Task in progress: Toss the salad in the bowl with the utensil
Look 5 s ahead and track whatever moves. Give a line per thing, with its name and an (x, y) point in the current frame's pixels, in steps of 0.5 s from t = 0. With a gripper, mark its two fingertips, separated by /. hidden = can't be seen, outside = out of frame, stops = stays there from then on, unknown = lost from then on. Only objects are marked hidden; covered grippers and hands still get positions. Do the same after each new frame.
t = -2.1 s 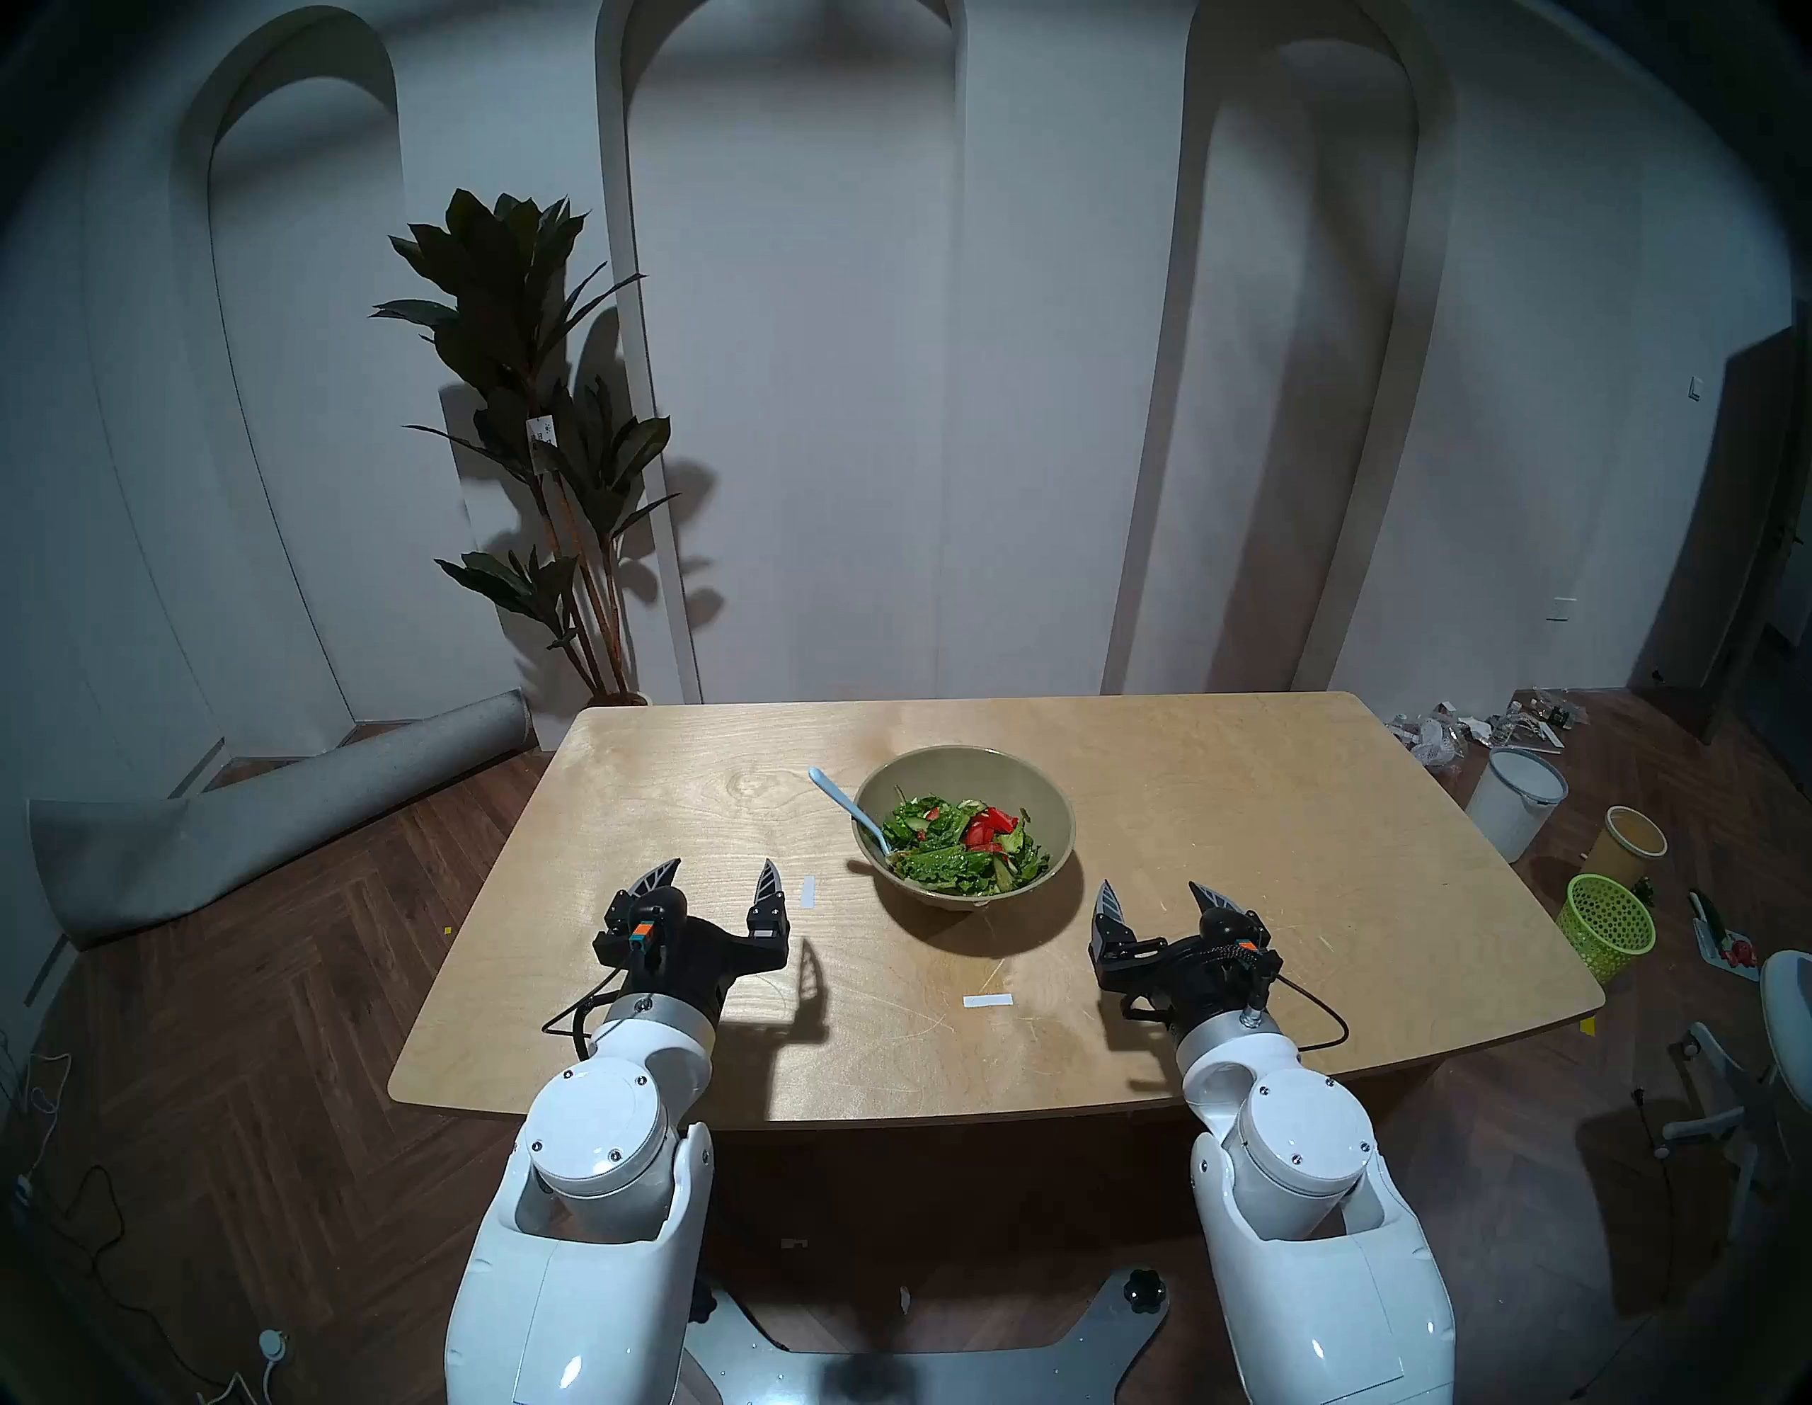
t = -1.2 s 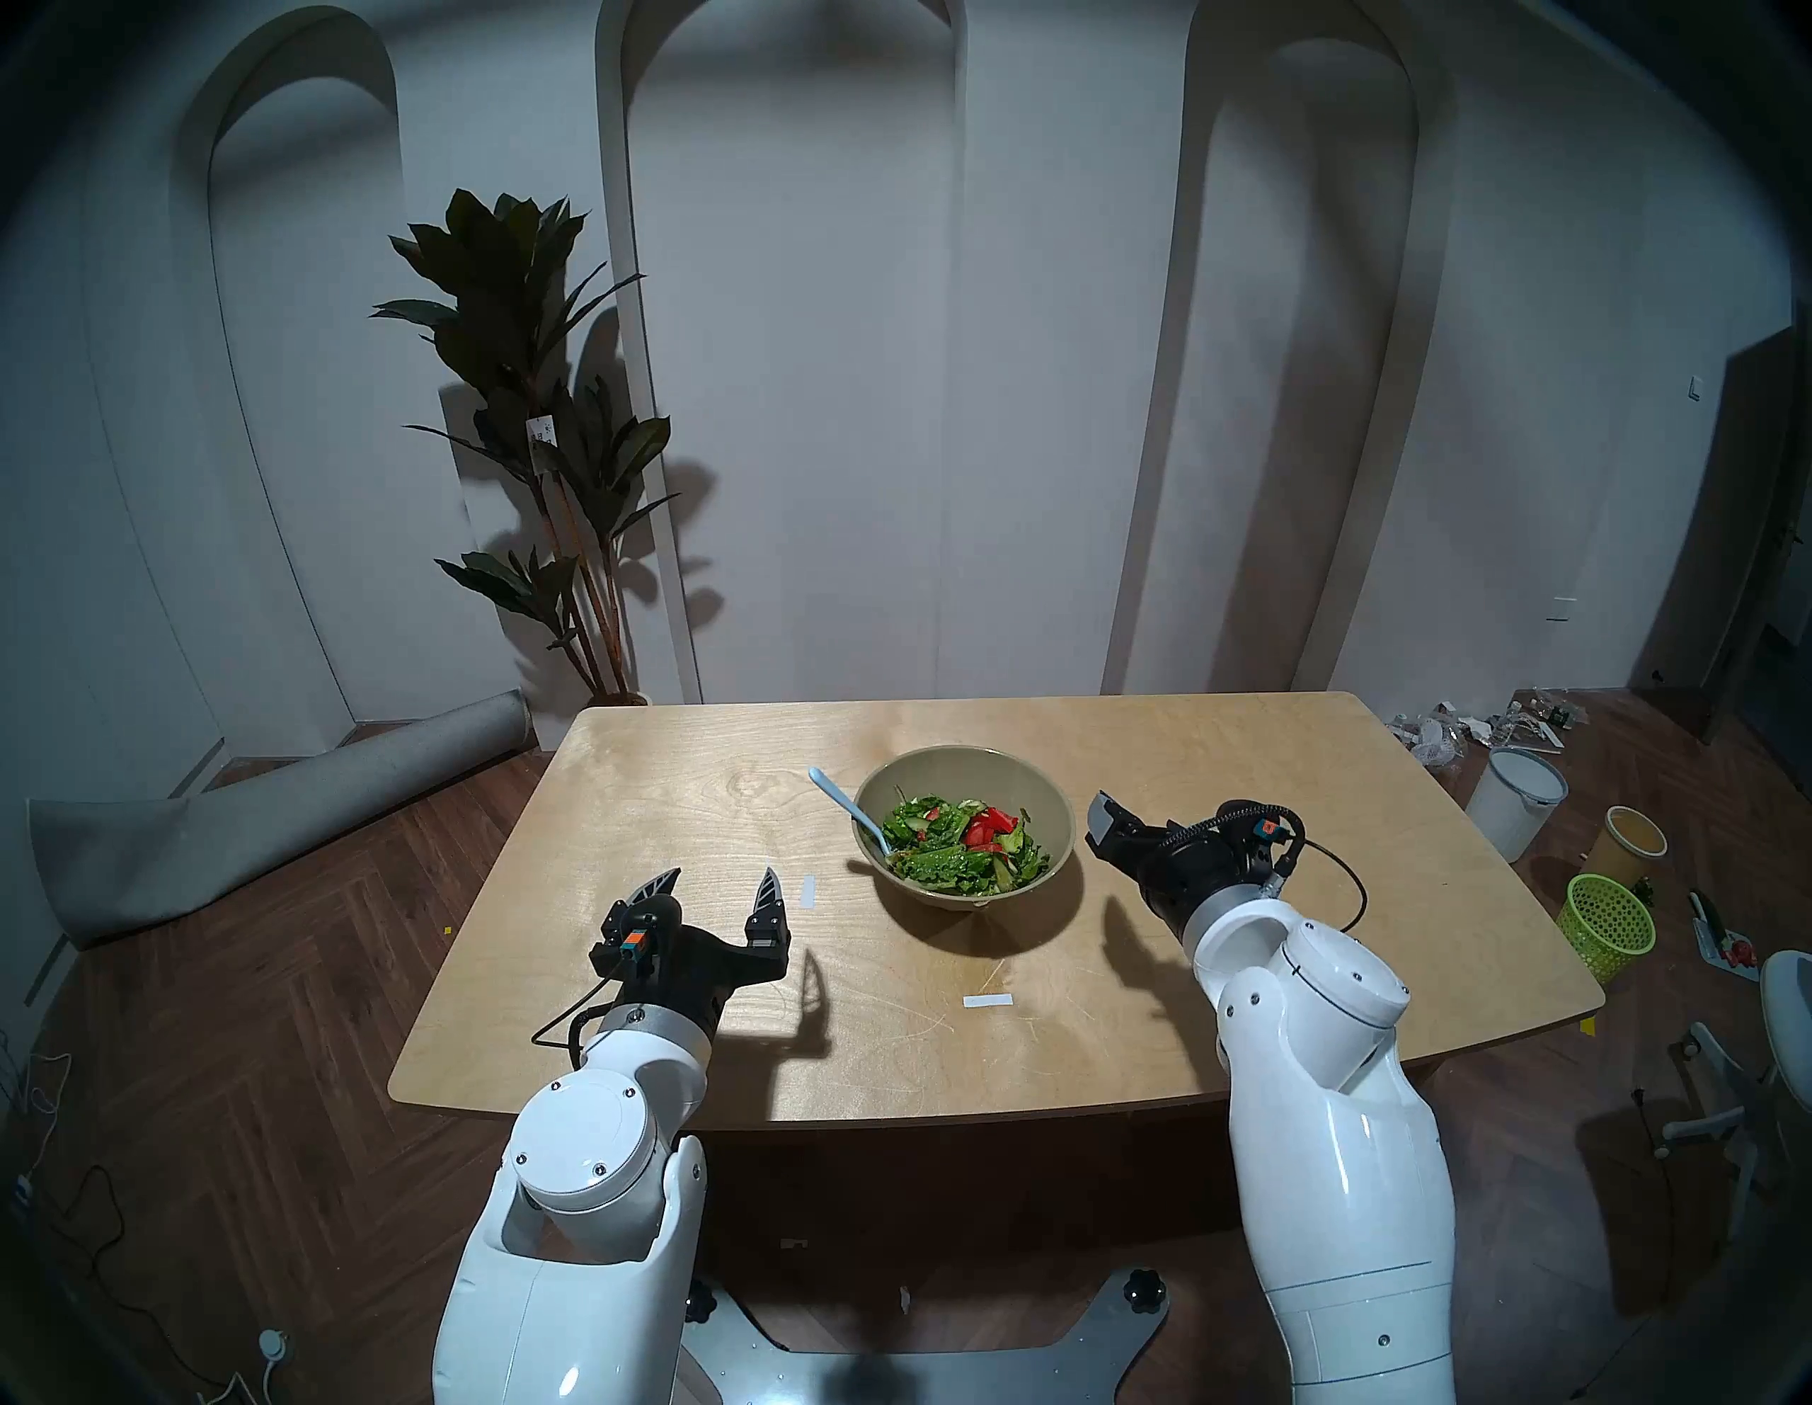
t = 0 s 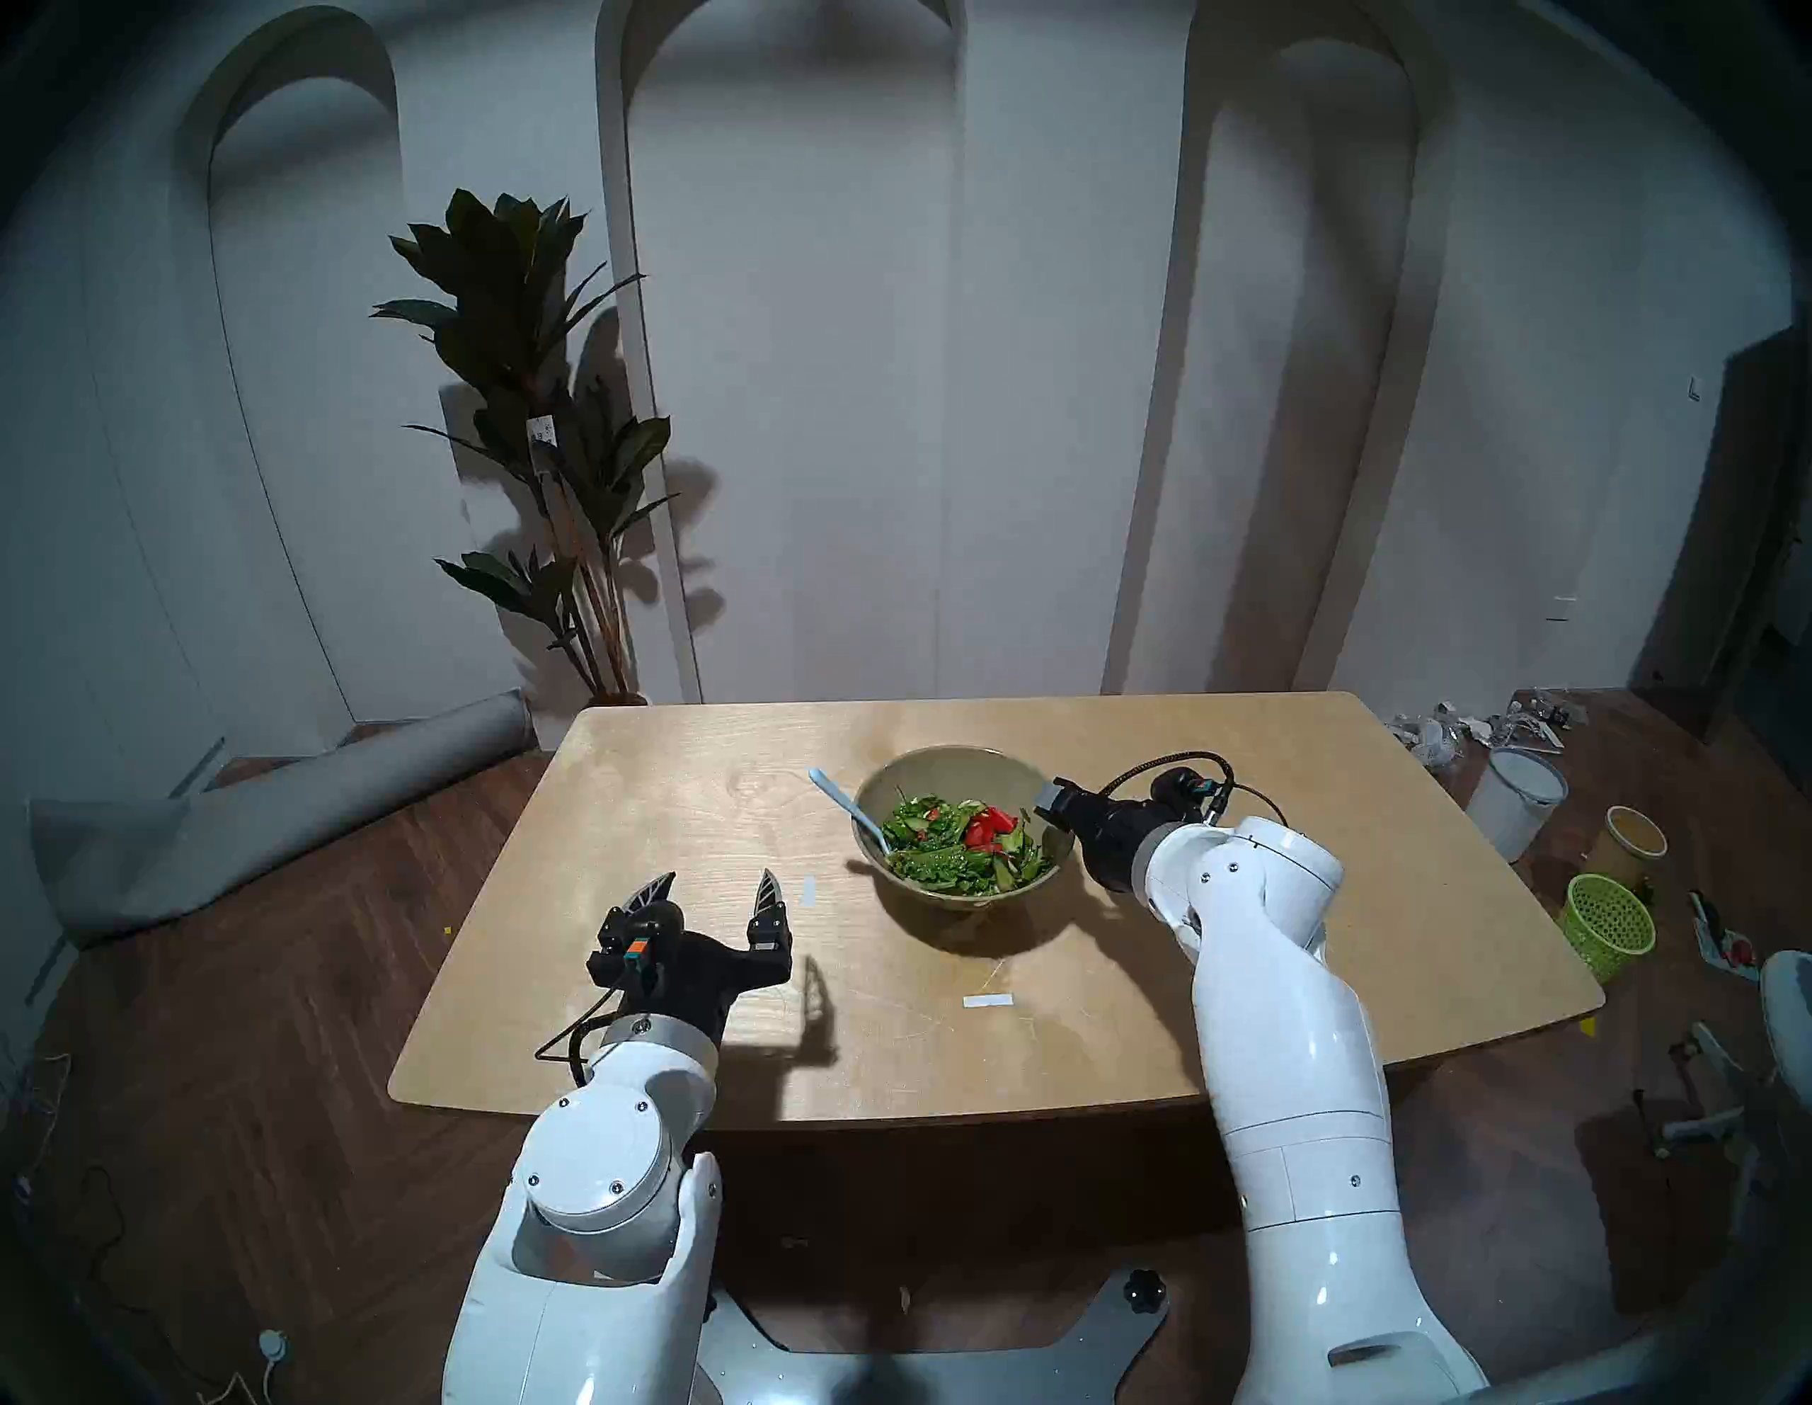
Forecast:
robot's left gripper: (668, 878)/(759, 875) (674, 877)/(764, 874) (678, 875)/(768, 871) (683, 871)/(773, 868) (697, 816)/(780, 796) (747, 828)/(817, 792) (781, 825)/(848, 787) (743, 832)/(800, 785) (773, 817)/(831, 771) (808, 838)/(871, 799) (795, 814)/(861, 774)
robot's right gripper: (1081, 836)/(1028, 796) (1060, 840)/(1019, 810) (1041, 833)/(1028, 823) stops

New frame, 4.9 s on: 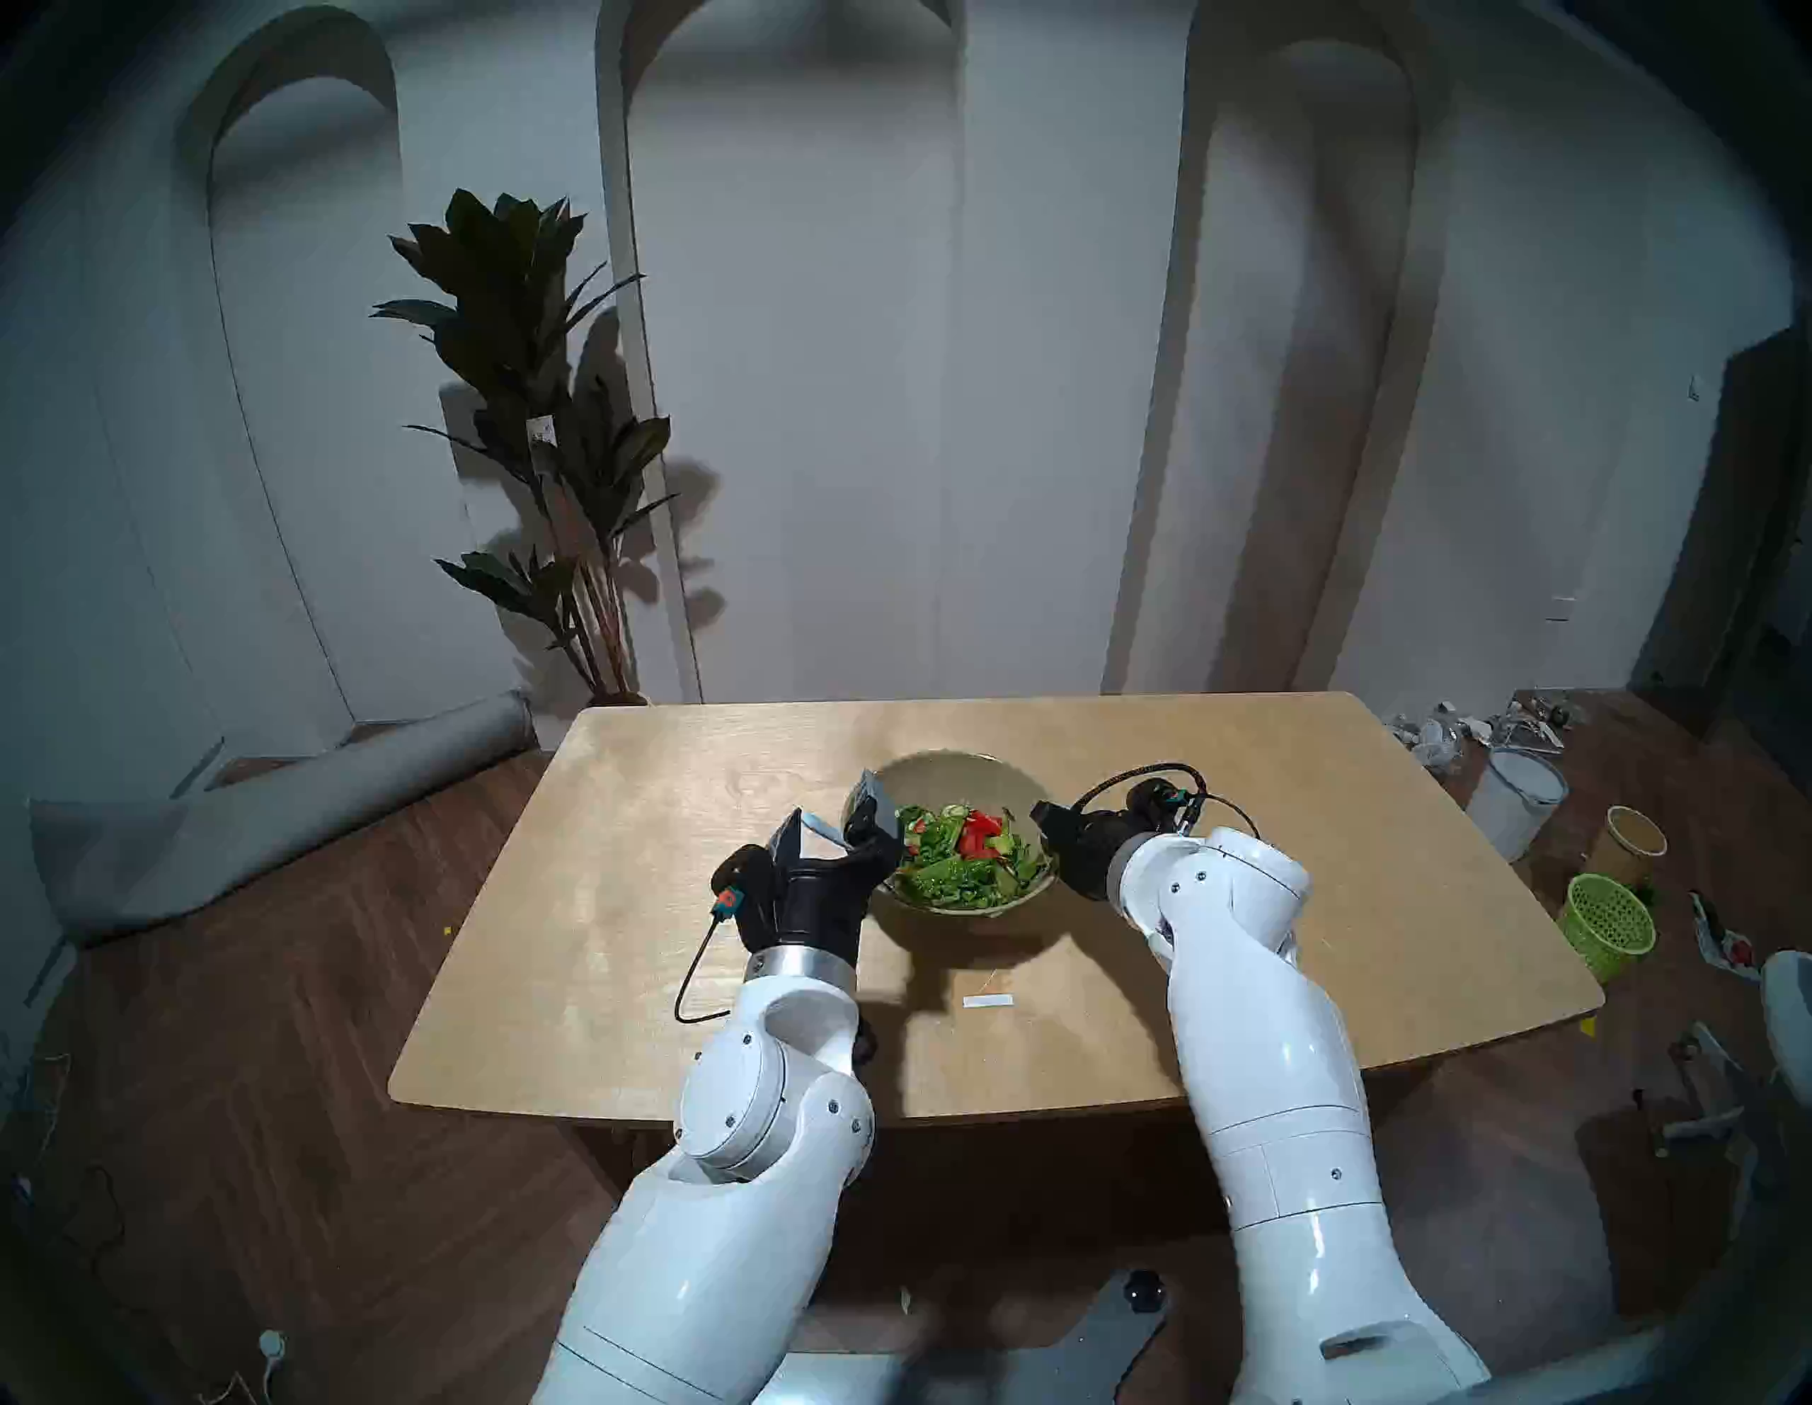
light blue spoon: (849, 850) (849, 850) (849, 850) (852, 847) (855, 844) (874, 837) (887, 812) (886, 790) (877, 795) (877, 810) (891, 826)
robot's left gripper: (794, 814)/(860, 775) (803, 828)/(867, 789) (793, 832)/(851, 791) (816, 823)/(835, 810) (827, 817)/(839, 810) (854, 801)/(857, 800) (867, 774)/(869, 773) (864, 741)/(867, 740) (857, 738)/(859, 738) (859, 760)/(861, 760) (900, 788)/(902, 788)

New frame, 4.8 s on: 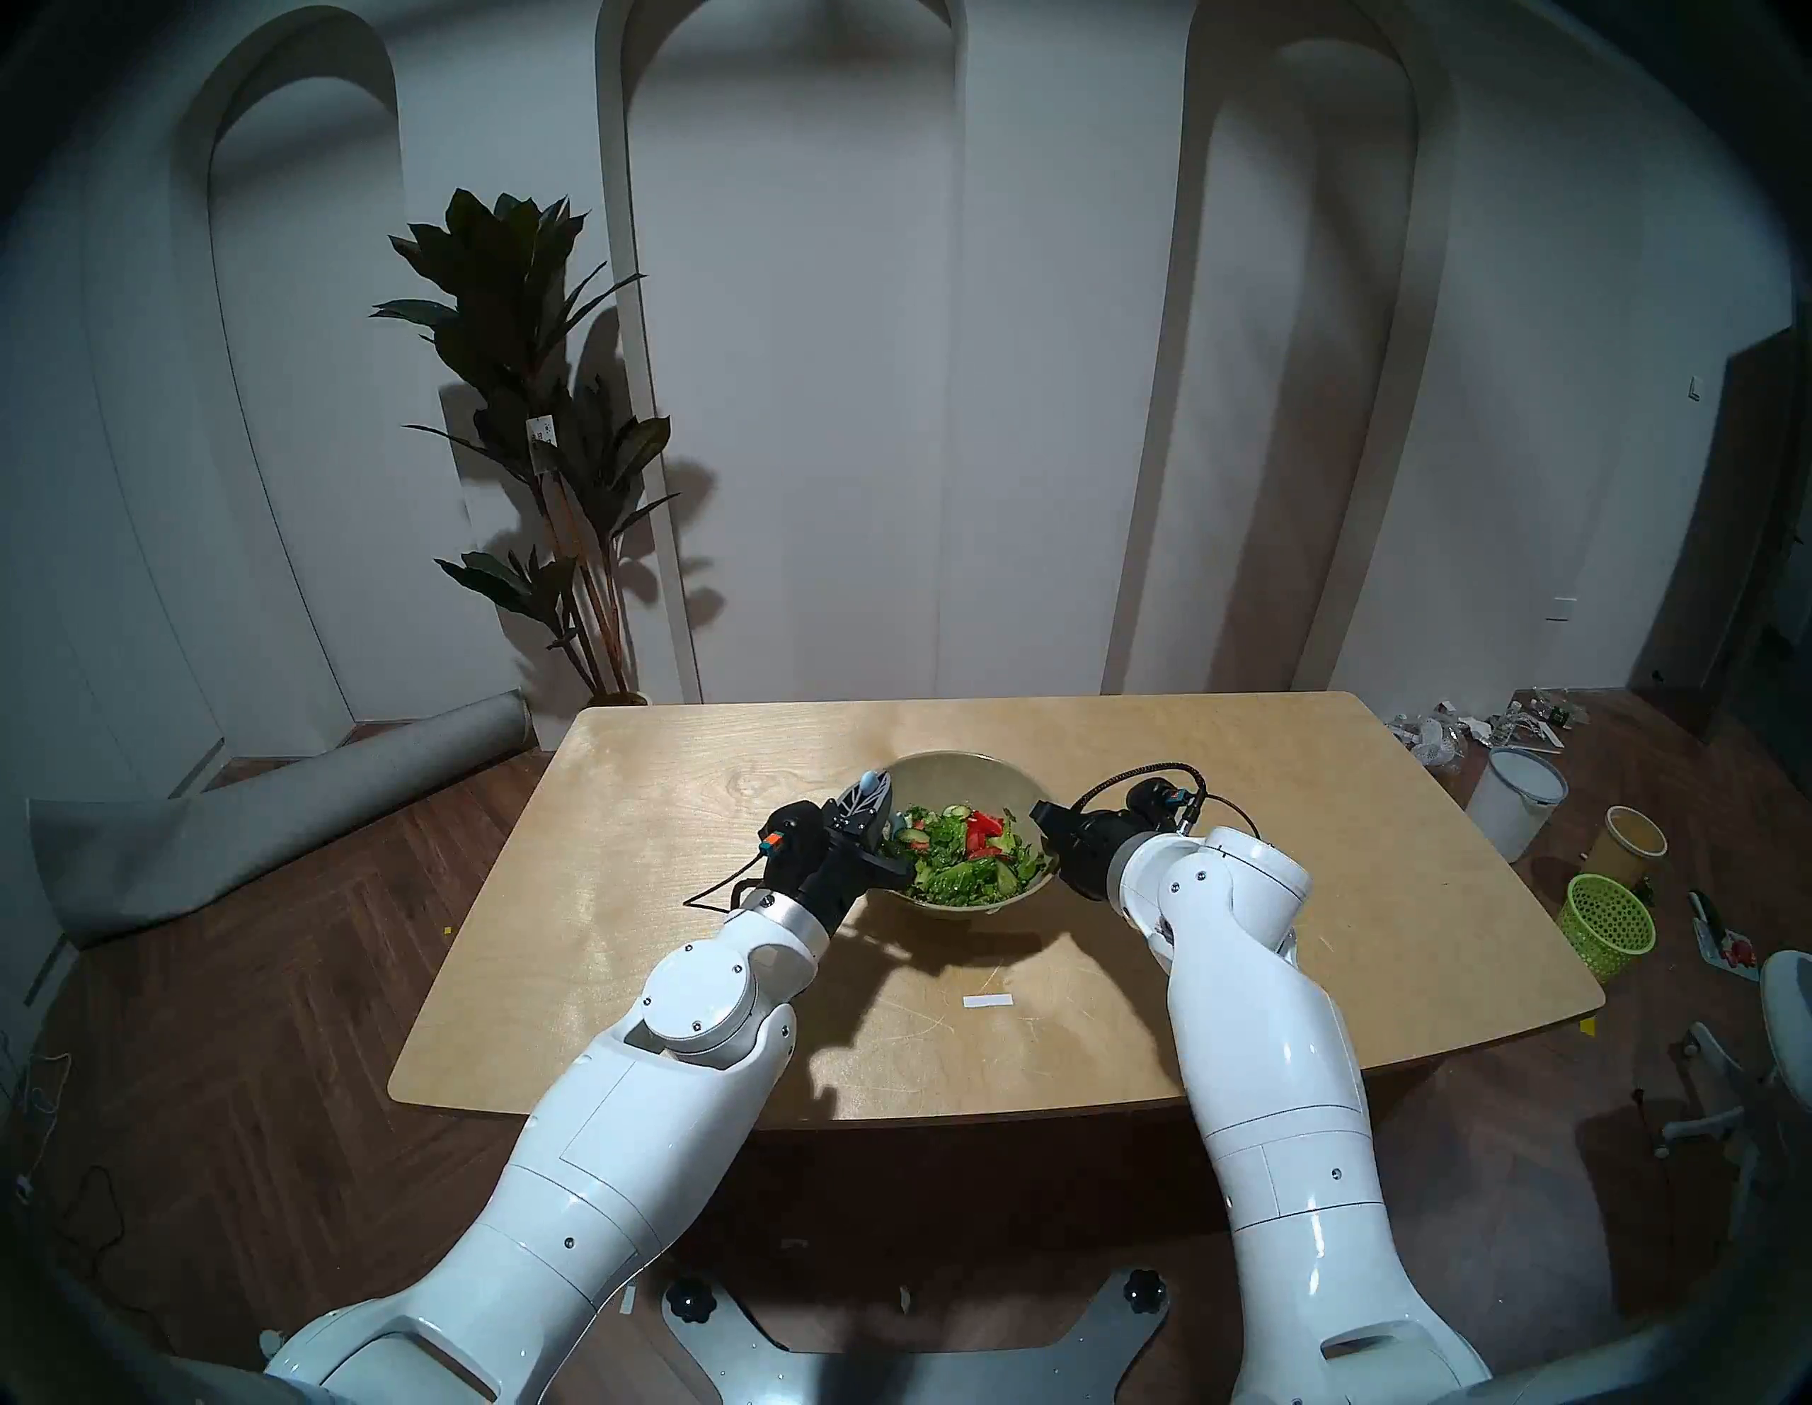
light blue spoon: (880, 822) (906, 833) (906, 829) (906, 824) (912, 805) (937, 790) (960, 776) (950, 756) (929, 789) (922, 836) (936, 857)
robot's left gripper: (879, 777)/(881, 778) (917, 795)/(919, 796) (919, 801)/(921, 801) (912, 803)/(913, 803) (913, 781)/(914, 781) (929, 756)/(931, 755) (950, 735)/(952, 735) (957, 693)/(959, 693) (927, 743)/(929, 743) (912, 802)/(915, 803) (941, 830)/(943, 831)

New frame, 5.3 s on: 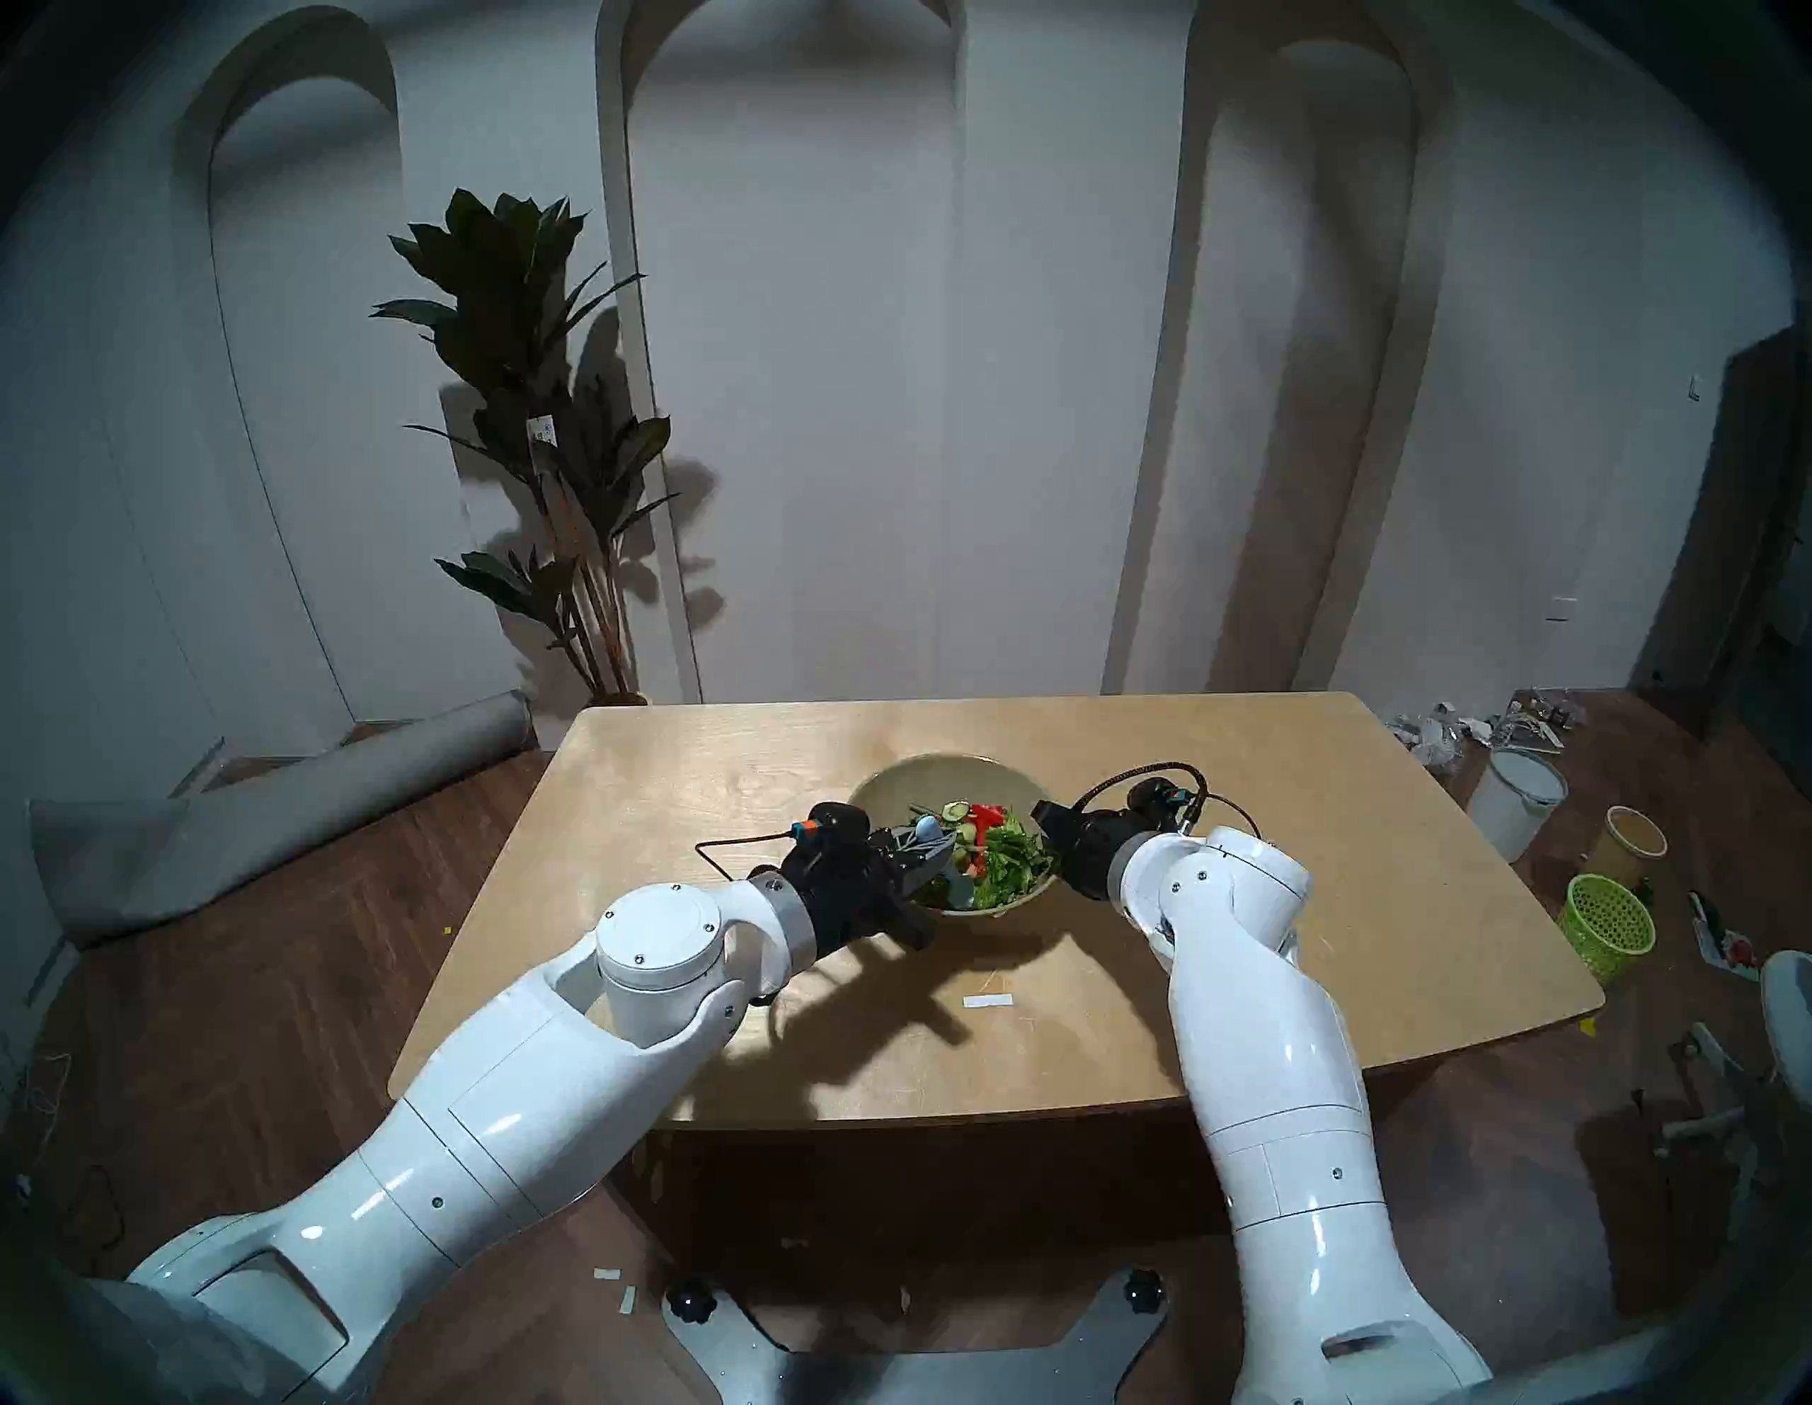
light blue spoon: (946, 864) (943, 847) (932, 833) (923, 810) (920, 788) (911, 783) (907, 786) (915, 806) (938, 816) stops
robot's left gripper: (948, 838)/(949, 839) (937, 808)/(939, 809) (921, 785)/(923, 786) (921, 758)/(923, 759) (927, 730)/(929, 731) (924, 714)/(927, 715) (917, 732)/(919, 733) (933, 755)/(935, 756) (966, 779)/(968, 780) (964, 786)/(966, 787) (959, 768)/(960, 769)

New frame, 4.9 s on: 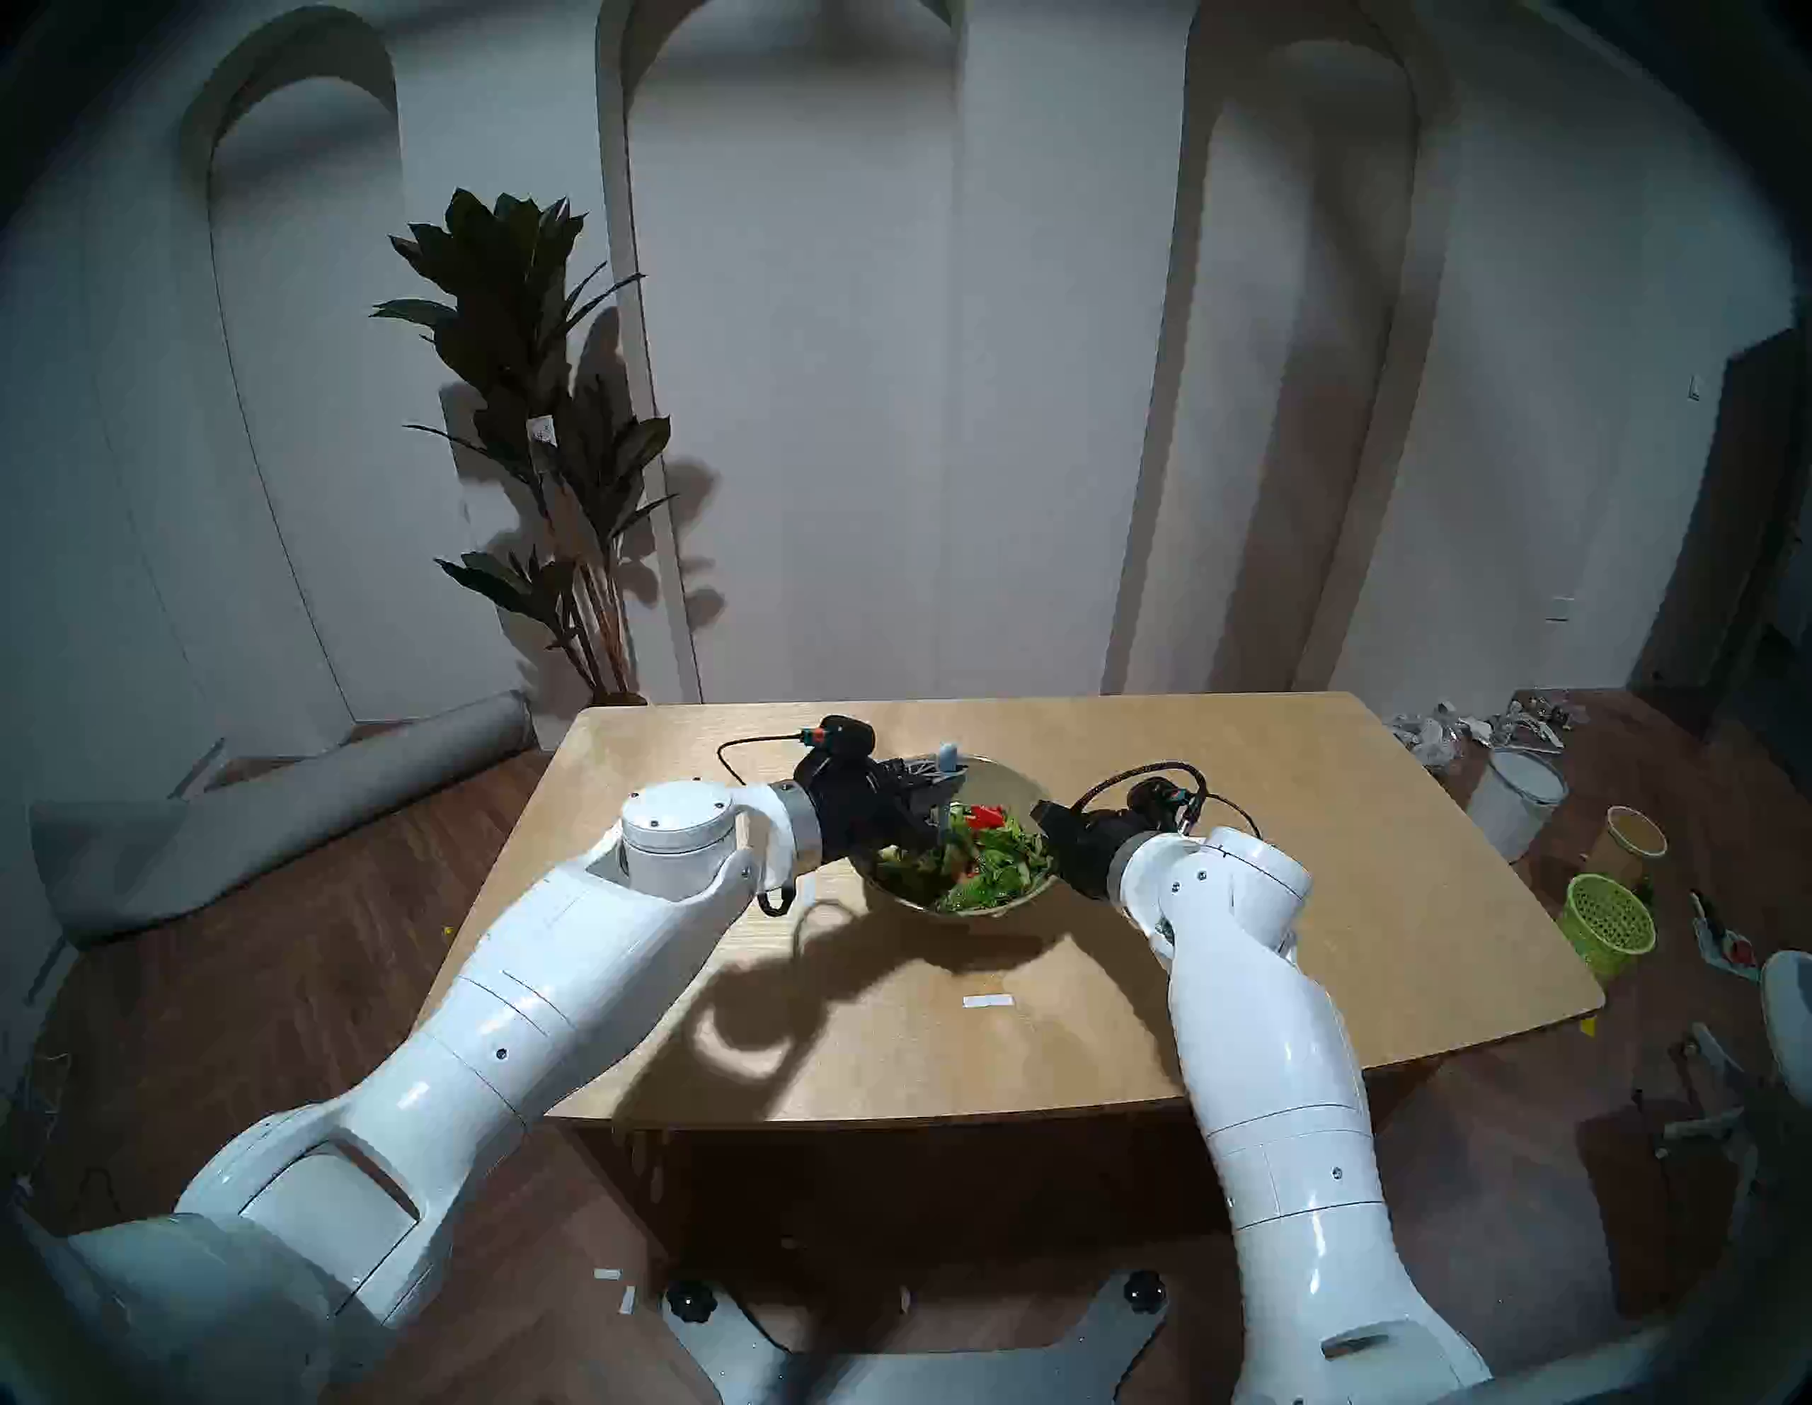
light blue spoon: (940, 807) (933, 794) (926, 781) (915, 811) (920, 841) (930, 848) (935, 837) (935, 807) (921, 778) (887, 766) (879, 775)
robot's left gripper: (959, 772)/(960, 773) (954, 752)/(956, 753) (943, 716)/(945, 717) (922, 768)/(924, 769) (928, 809)/(929, 810) (939, 812)/(941, 813) (943, 794)/(945, 795) (944, 755)/(946, 756) (940, 720)/(942, 721) (892, 725)/(895, 726) (881, 724)/(884, 725)

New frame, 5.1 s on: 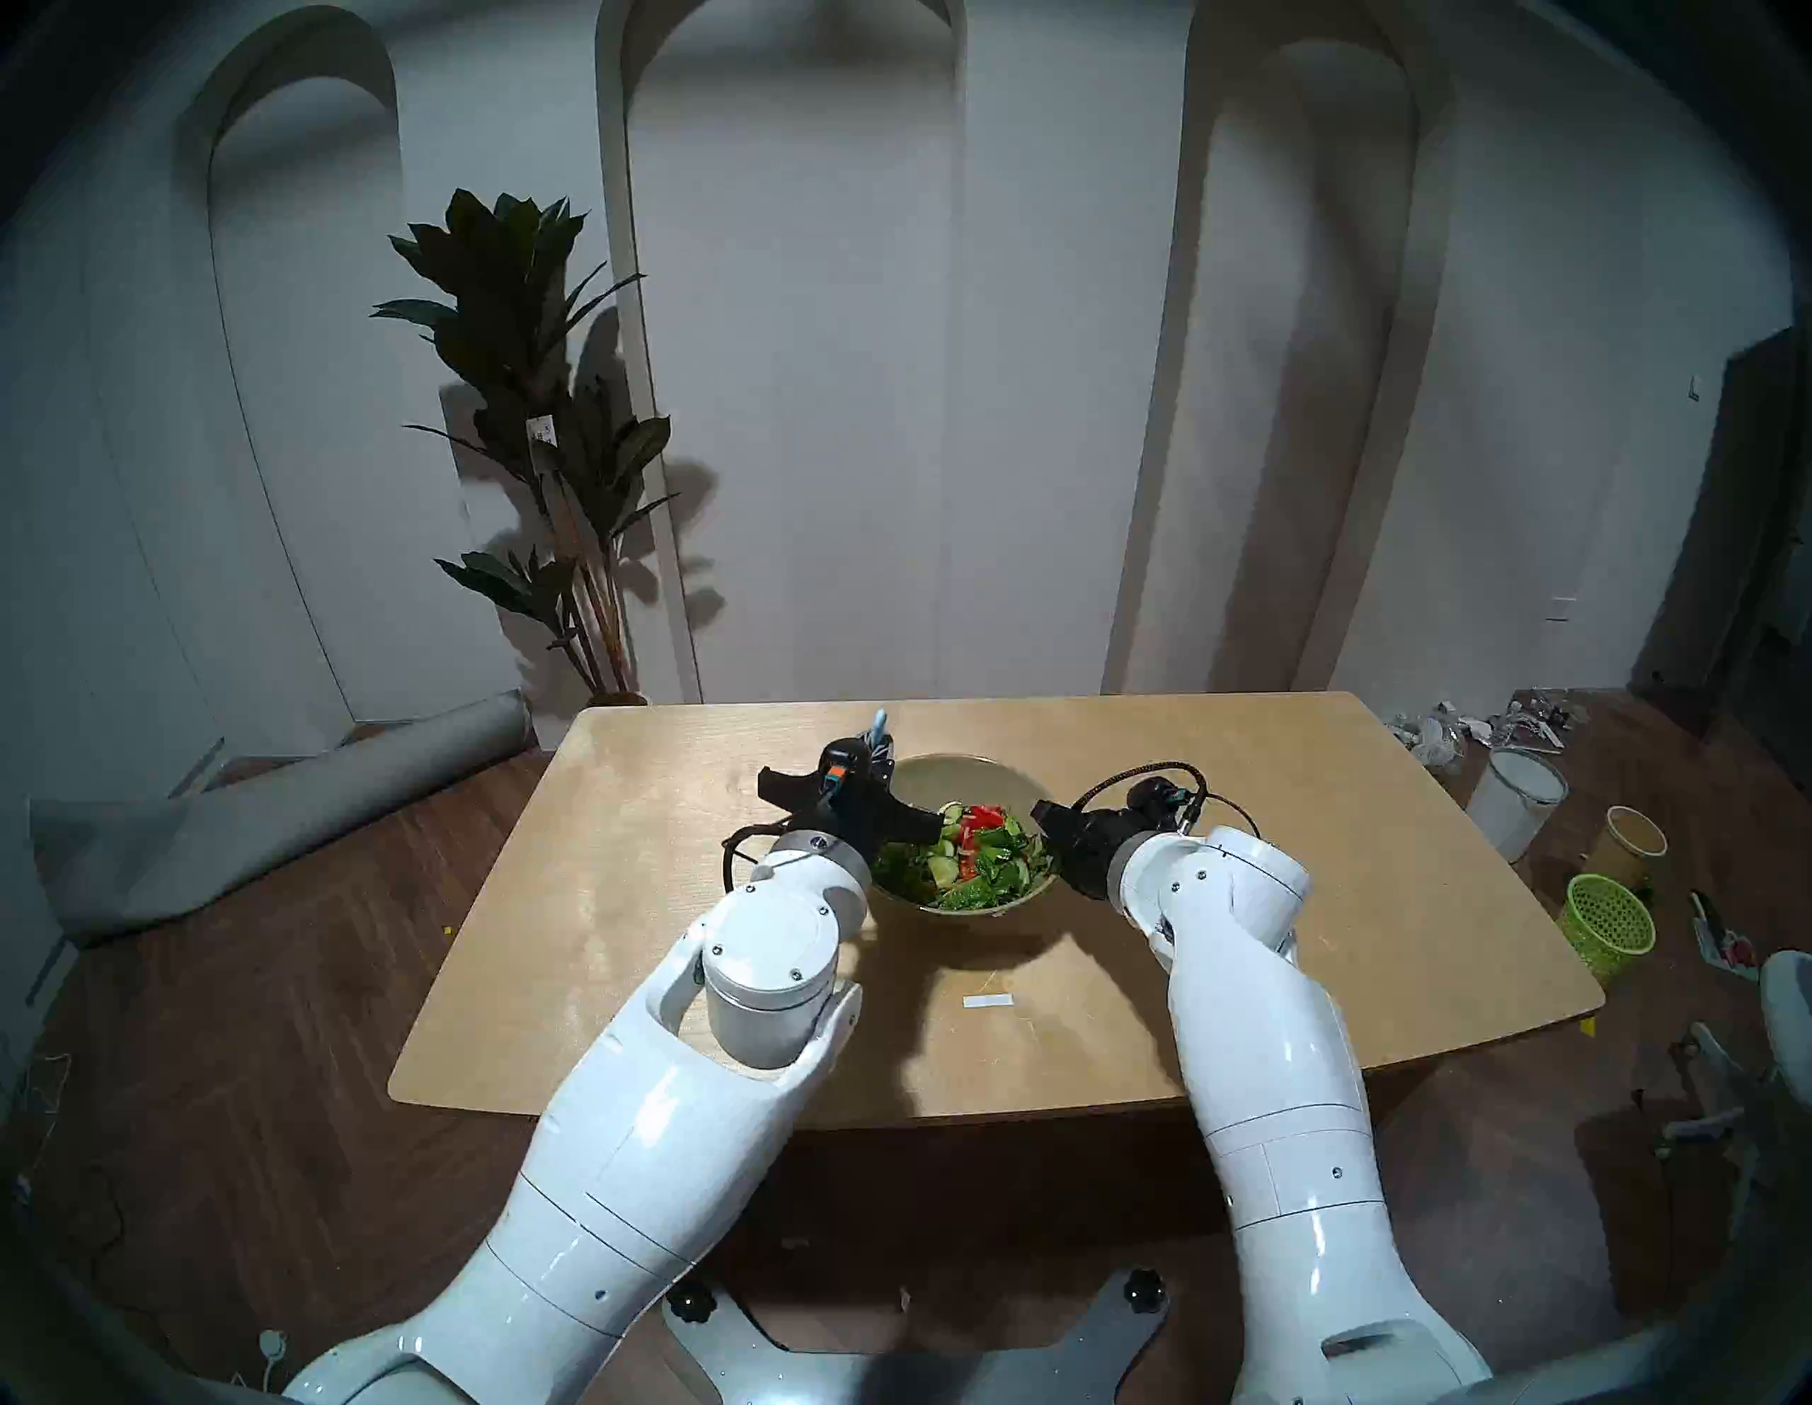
light blue spoon: (878, 776) (885, 809) hidden hidden (860, 850) (861, 841) (874, 840) (869, 833) (903, 802) stops
robot's left gripper: (874, 734)/(877, 735) (876, 776)/(879, 776) (864, 814)/(867, 814) (842, 808)/(845, 808) (831, 819)/(833, 818) (847, 815)/(849, 814) (857, 817)/(858, 816) (851, 807)/(853, 806) (870, 767)/(871, 766) (877, 717)/(879, 716) (882, 728)/(884, 727)

